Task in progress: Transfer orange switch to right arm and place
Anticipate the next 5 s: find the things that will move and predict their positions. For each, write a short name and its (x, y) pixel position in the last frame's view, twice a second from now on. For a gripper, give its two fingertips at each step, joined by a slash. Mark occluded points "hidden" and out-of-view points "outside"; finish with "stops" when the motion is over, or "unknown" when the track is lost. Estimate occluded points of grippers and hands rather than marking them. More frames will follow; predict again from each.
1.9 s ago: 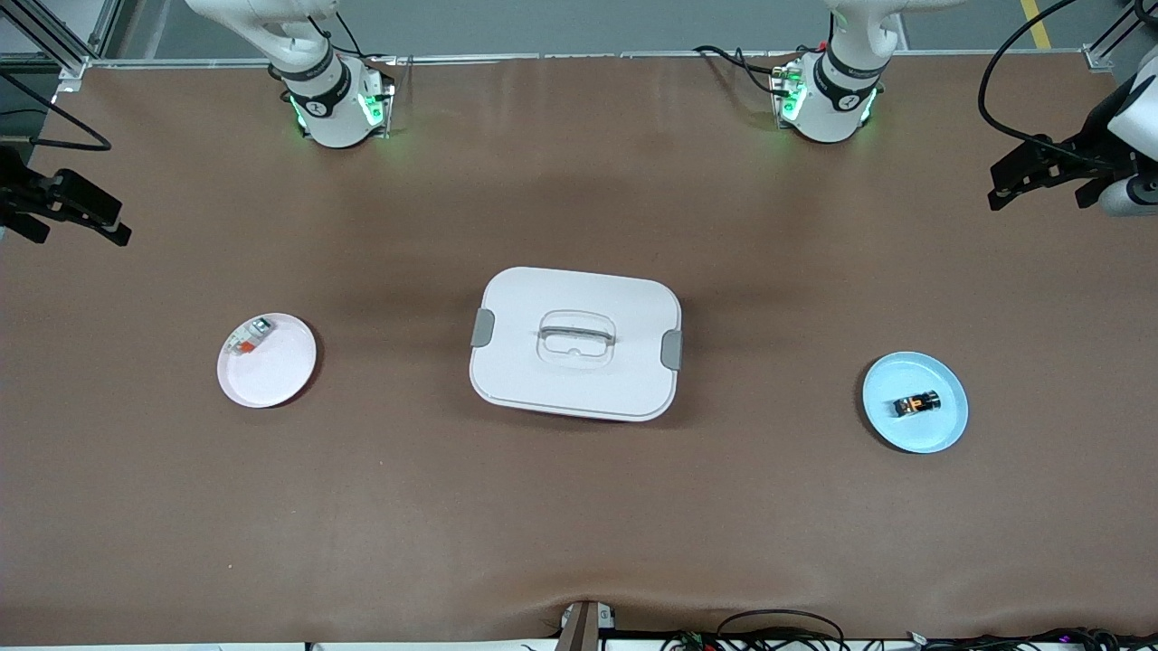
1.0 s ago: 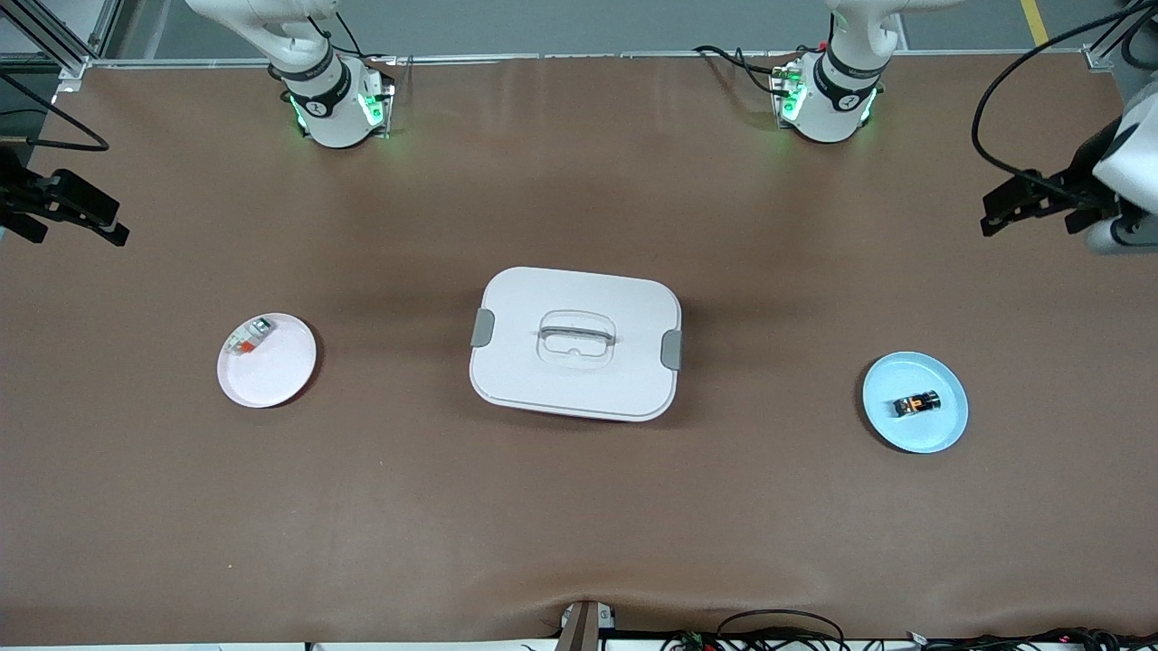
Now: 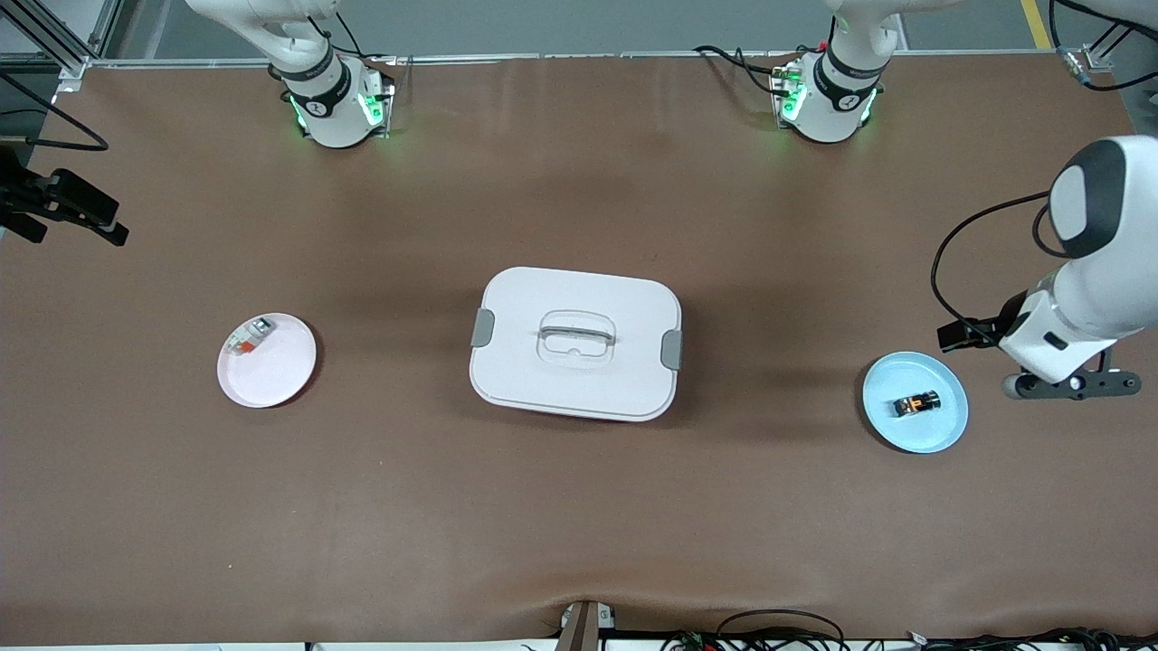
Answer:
black and orange switch: (917, 403) (917, 403) (917, 403) (917, 403) (917, 403) (917, 403) (917, 403) (917, 402) (916, 396) (873, 371) (811, 345)
robot's left gripper: (947, 346)/(1013, 343) (922, 387)/(982, 386) (906, 404)/(960, 403) (900, 404)/(952, 402) (898, 405)/(948, 403) (893, 403)/(942, 400) (893, 404)/(940, 399) (899, 407)/(936, 402) (908, 403)/(950, 396) (875, 376)/(917, 368) (797, 349)/(833, 335)

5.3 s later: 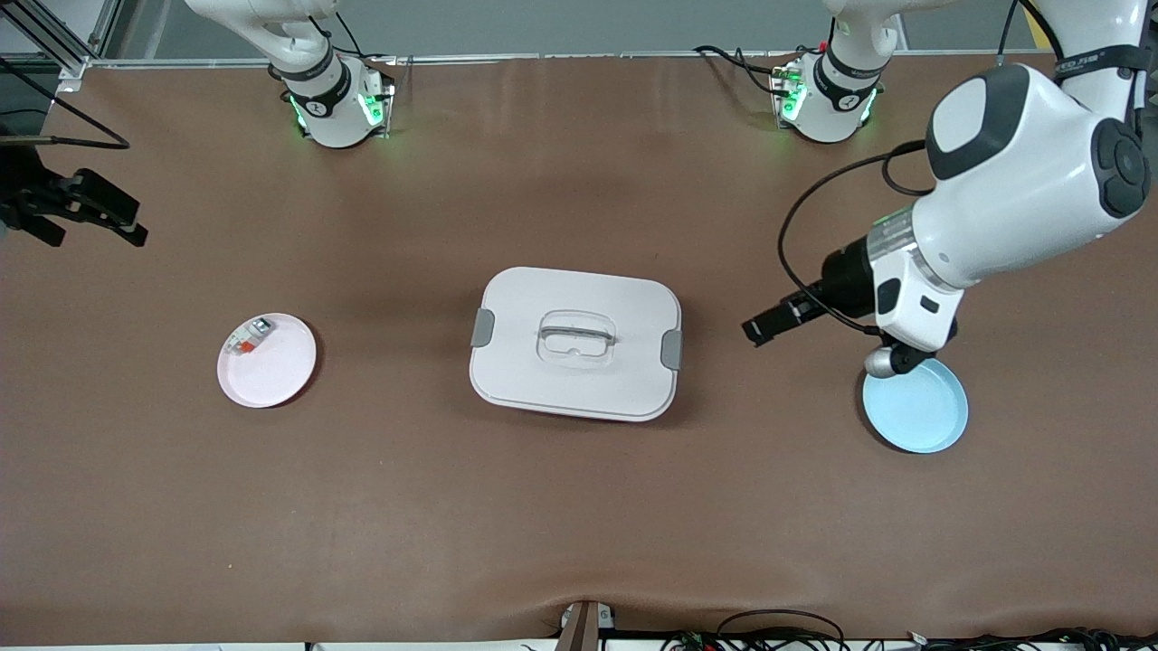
black and orange switch: (762, 331) (702, 315) (652, 312) (620, 306) (586, 299) (548, 280) (539, 277) (538, 278) (537, 278) (537, 278) (499, 280)
robot's left gripper: (749, 331)/(782, 313) (680, 321)/(707, 294) (633, 326)/(652, 293) (604, 319)/(623, 284) (580, 317)/(598, 278) (532, 292)/(551, 255) (526, 292)/(546, 255) (524, 292)/(544, 256) (521, 293)/(542, 256) (522, 293)/(543, 257) (571, 328)/(594, 279)
robot's right gripper: (65, 239)/(141, 239) (124, 259)/(197, 259) (236, 251)/(293, 239) (379, 267)/(428, 253) (476, 255)/(525, 238) (501, 270)/(547, 261) (515, 281)/(562, 274) (517, 284)/(563, 280) (535, 288)/(558, 285) stops

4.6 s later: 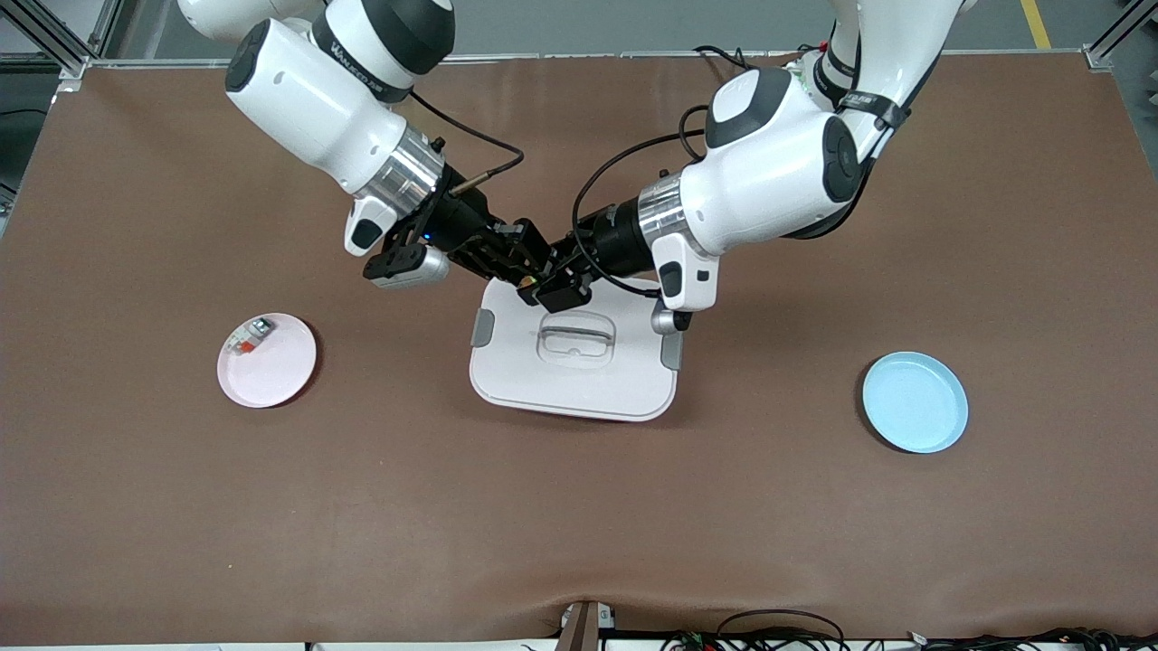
black and orange switch: (537, 278) (489, 281) (441, 283) (378, 292) (294, 313) (237, 338) (231, 358) (242, 363) (258, 361) (268, 357) (271, 356)
robot's left gripper: (523, 294)/(544, 256) (585, 336)/(607, 287) (710, 403)/(731, 354) (843, 380)/(892, 344) (945, 321)/(1014, 298) (1002, 256)/(1081, 246) (1000, 225)/(1080, 218) stops
robot's right gripper: (535, 289)/(559, 286) (524, 291)/(545, 290) (462, 290)/(485, 287) (355, 292)/(381, 283) (275, 310)/(298, 292) (223, 342)/(240, 319) (219, 369)/(230, 347) (233, 373)/(240, 352) (252, 372)/(258, 352) (265, 365)/(270, 345) (269, 366)/(274, 347)

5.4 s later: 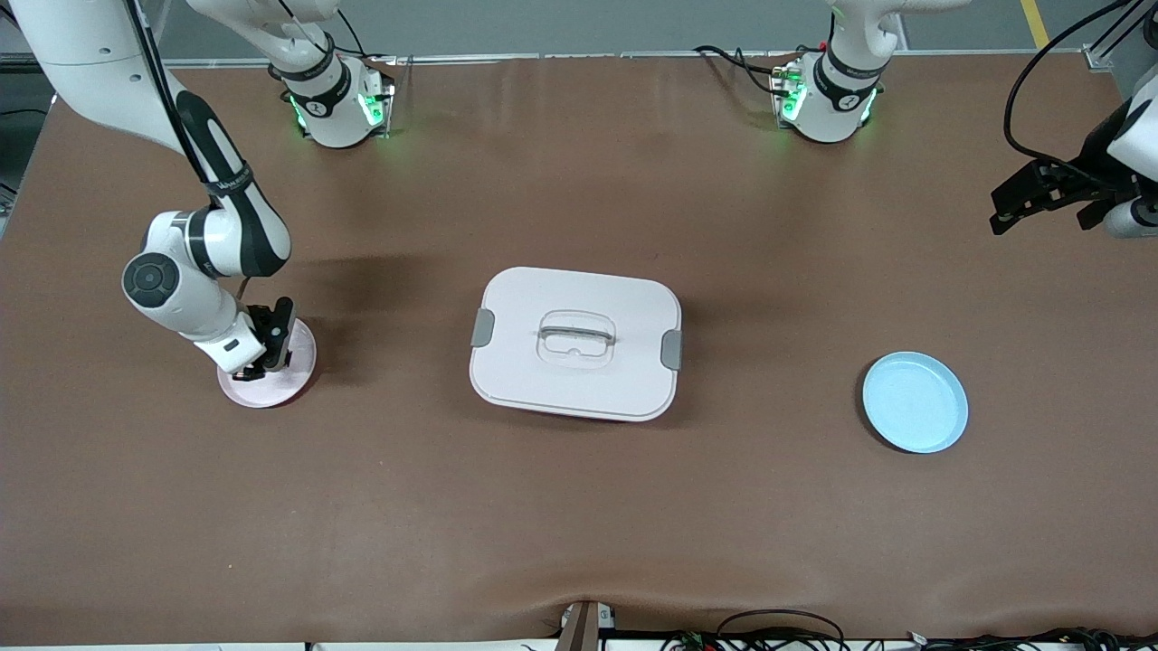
robot's right gripper: (269, 367)/(274, 348) (265, 375)/(274, 339) (239, 372)/(269, 332) (218, 378)/(268, 355) (212, 384)/(267, 371) (207, 376)/(264, 366) (162, 343)/(225, 333) (96, 293)/(169, 282) (60, 272)/(137, 270) (37, 268)/(114, 270) (65, 262)/(141, 261)

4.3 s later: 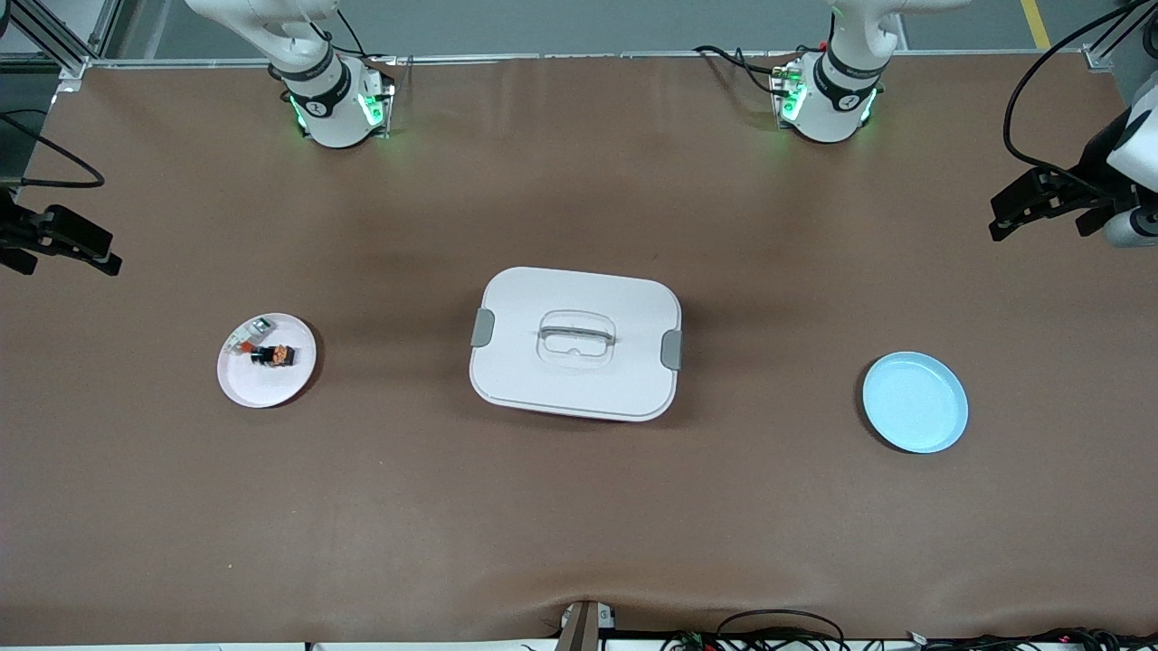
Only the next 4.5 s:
robot's right gripper: (37, 267)/(115, 268) (58, 265)/(134, 265) (79, 262)/(154, 261) (71, 263)/(146, 263) (68, 269)/(144, 268) (52, 278)/(130, 278) (37, 269)/(114, 271) (29, 269)/(106, 272) (28, 271)/(107, 273) (17, 294)/(98, 296)

